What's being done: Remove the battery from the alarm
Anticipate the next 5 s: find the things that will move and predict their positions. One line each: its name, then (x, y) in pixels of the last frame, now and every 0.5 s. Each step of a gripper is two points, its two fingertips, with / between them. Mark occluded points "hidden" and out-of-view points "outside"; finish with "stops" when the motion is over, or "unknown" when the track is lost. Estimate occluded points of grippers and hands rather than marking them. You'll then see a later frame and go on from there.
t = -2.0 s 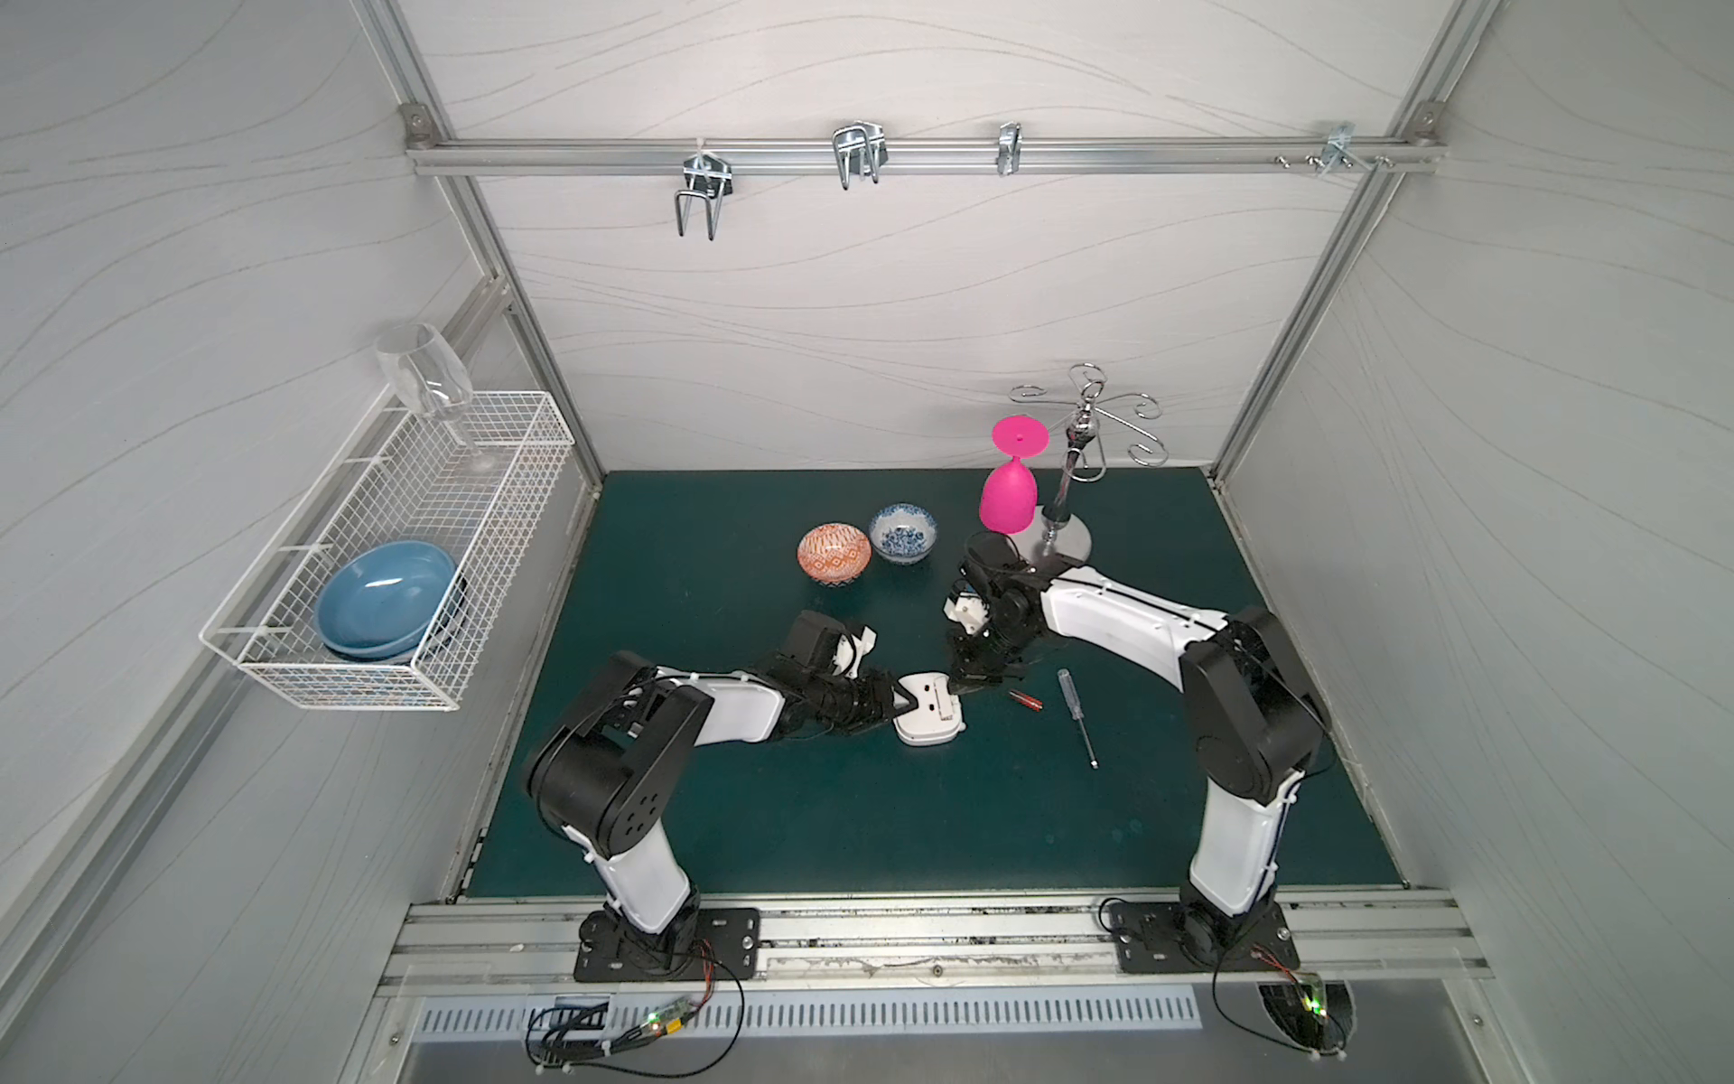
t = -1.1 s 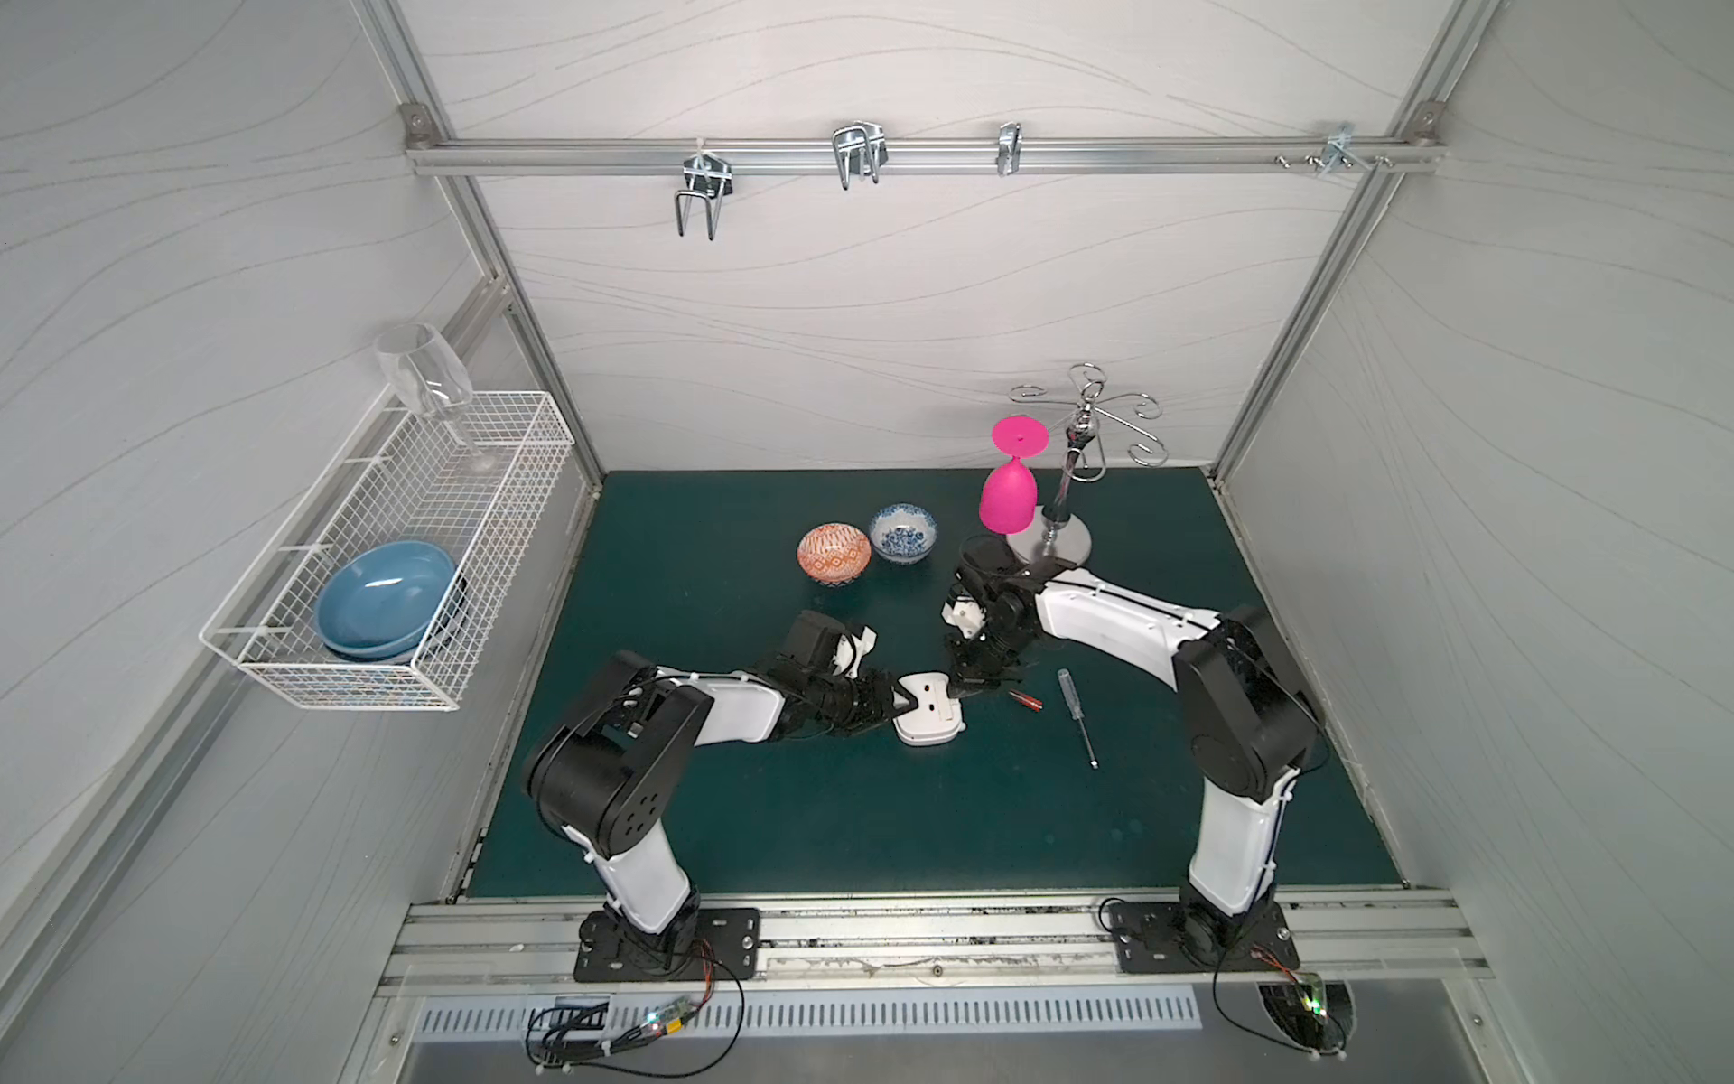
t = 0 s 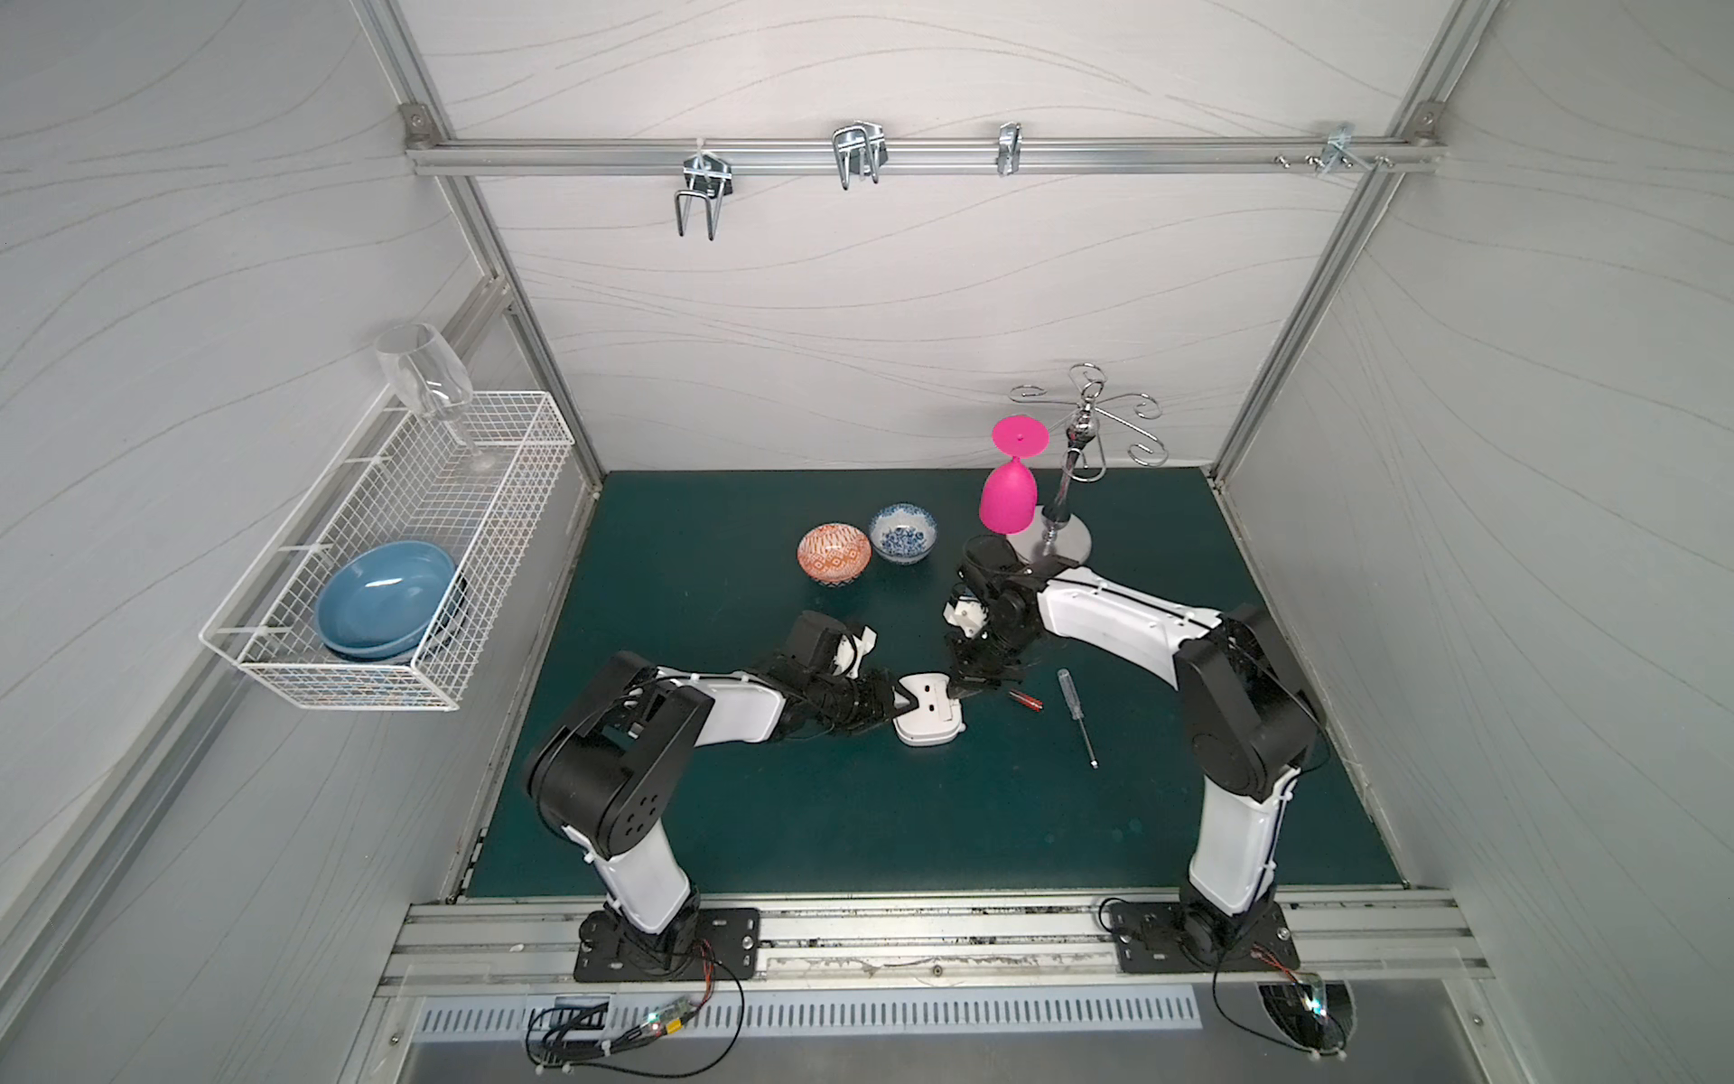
white alarm clock: (927, 710) (927, 710) (927, 710) (927, 710) (925, 710) (904, 710) (890, 712) (883, 713) (868, 708) stops
left gripper: (918, 699)/(913, 707) (918, 699)/(913, 707) (918, 699)/(913, 707) (918, 697)/(913, 705) (906, 695)/(900, 705) (863, 694)/(858, 710) (840, 692)/(836, 713) (855, 696)/(851, 713) (864, 692)/(859, 705) stops
right gripper: (946, 688)/(951, 699) (946, 688)/(951, 699) (942, 690)/(947, 699) (944, 693)/(949, 701) (933, 692)/(936, 705) (898, 700)/(897, 742) (889, 710)/(906, 768) (881, 709)/(913, 760) (875, 702)/(898, 744) (878, 695)/(894, 738) (905, 678)/(917, 722)

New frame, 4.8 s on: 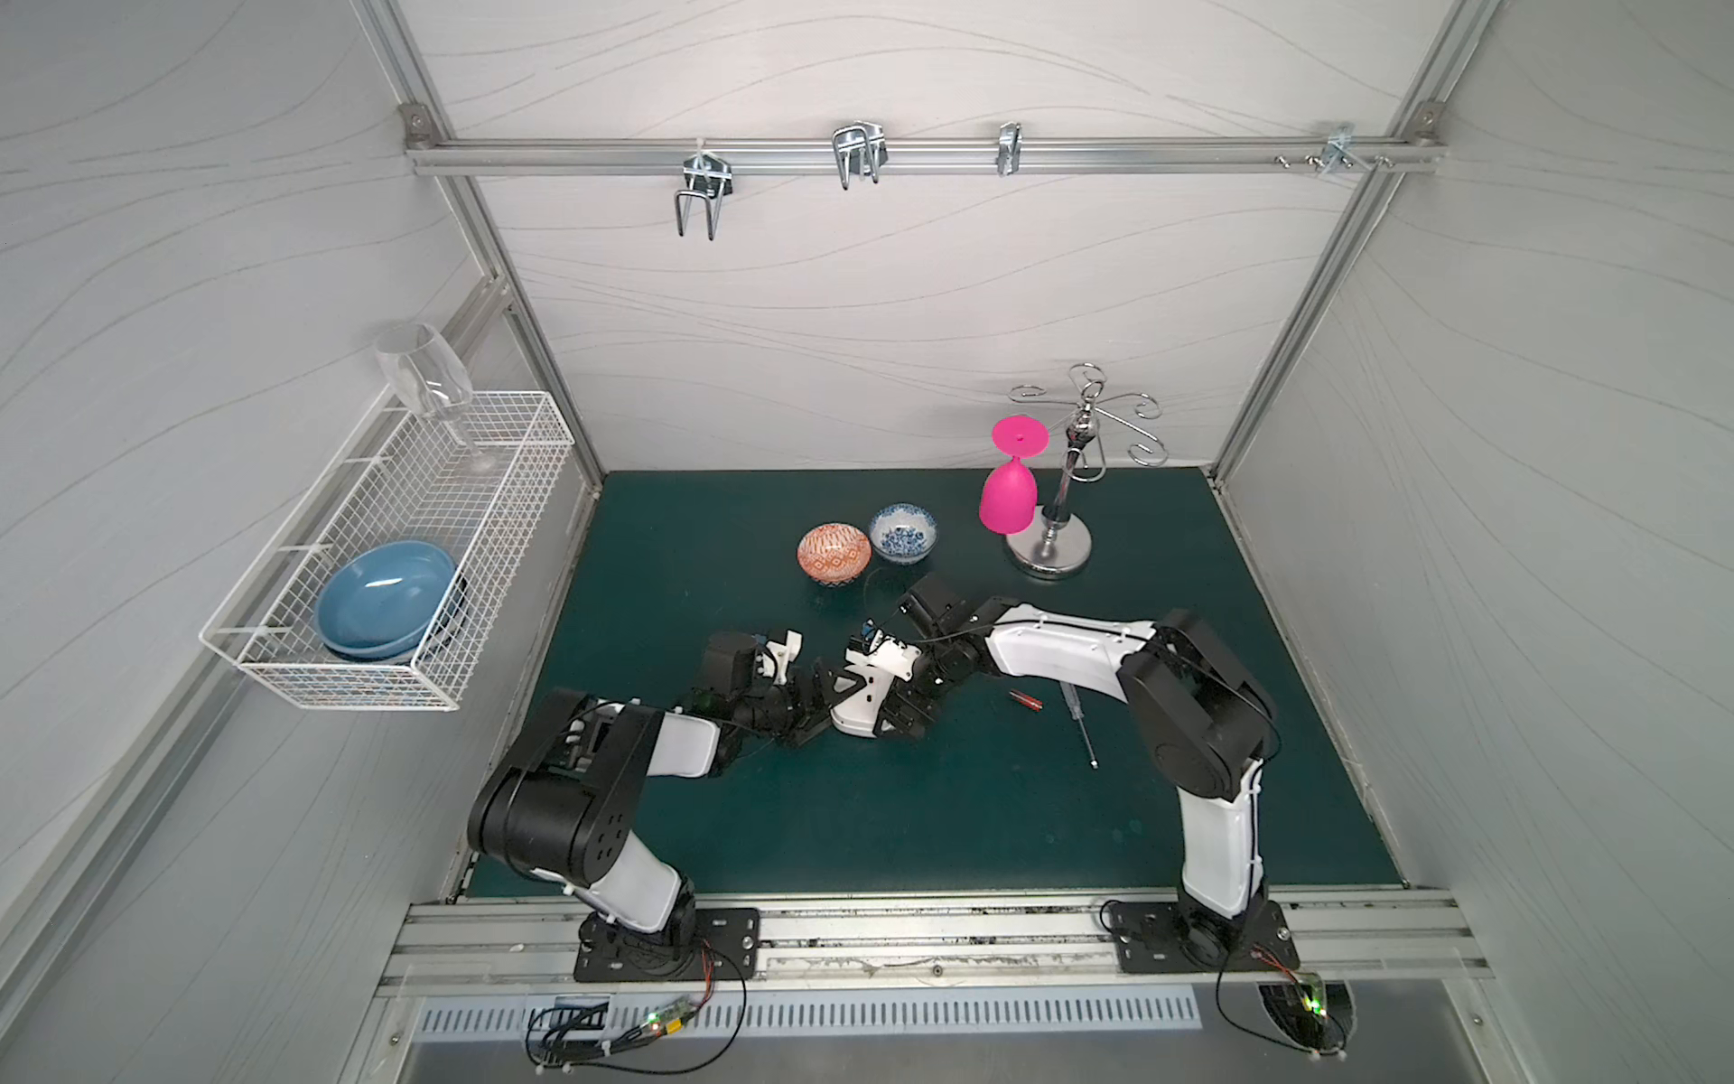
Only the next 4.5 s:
white alarm clock: (864, 702) hidden hidden hidden (900, 705) stops
left gripper: (862, 680)/(856, 691) (879, 680)/(873, 704) (896, 680)/(889, 716) (939, 699)/(927, 743) (1011, 757)/(988, 795) (989, 764)/(964, 805) (834, 600)/(836, 649) (778, 623)/(779, 665) (750, 629)/(751, 670) (742, 626)/(745, 667)
right gripper: (881, 691)/(891, 734) (942, 659)/(955, 702) (1004, 627)/(1019, 671) (1069, 604)/(1081, 649) (1116, 605)/(1116, 654) (1157, 595)/(1144, 639) (1160, 630)/(1150, 671) (1129, 616)/(1126, 654) stops

